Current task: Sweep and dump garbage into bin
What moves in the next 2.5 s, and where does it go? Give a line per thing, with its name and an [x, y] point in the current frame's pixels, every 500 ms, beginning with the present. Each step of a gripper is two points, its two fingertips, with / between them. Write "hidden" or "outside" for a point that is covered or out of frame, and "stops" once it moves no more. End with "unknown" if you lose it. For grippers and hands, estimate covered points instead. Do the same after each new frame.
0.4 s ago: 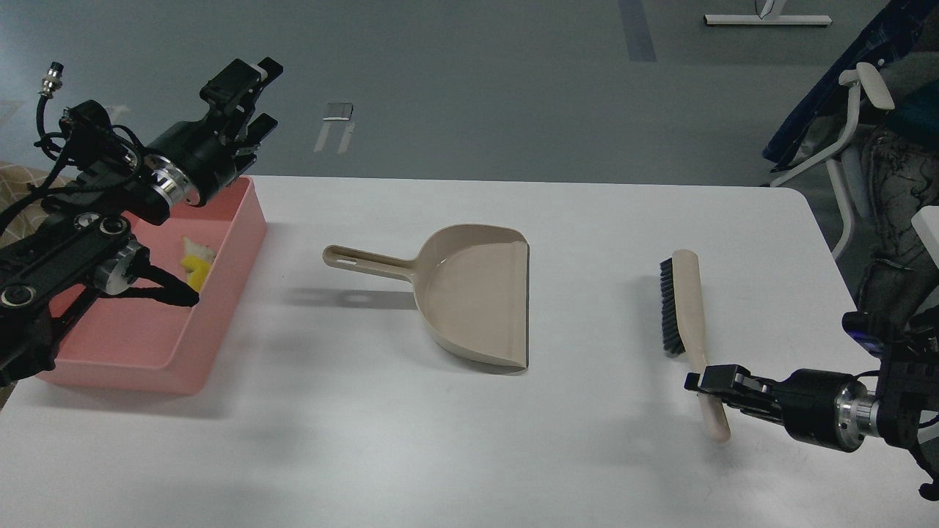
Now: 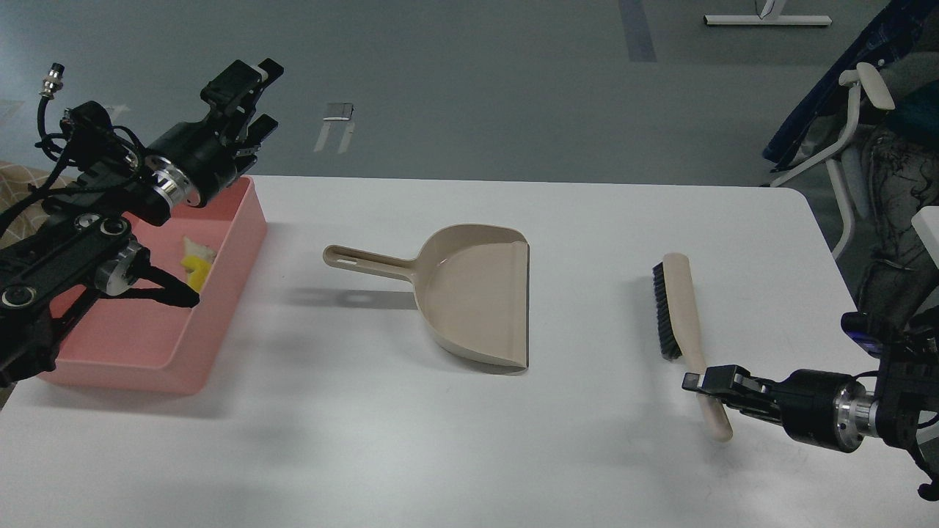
robot's left gripper: [275, 68]/[271, 118] [275, 67]/[272, 118] [276, 65]/[273, 116] [275, 61]/[273, 112] [259, 22]/[263, 79] outside/[290, 5]
robot's right gripper: [683, 382]/[698, 392] [680, 379]/[700, 392] [697, 369]/[737, 394] [775, 251]/[814, 280] outside outside

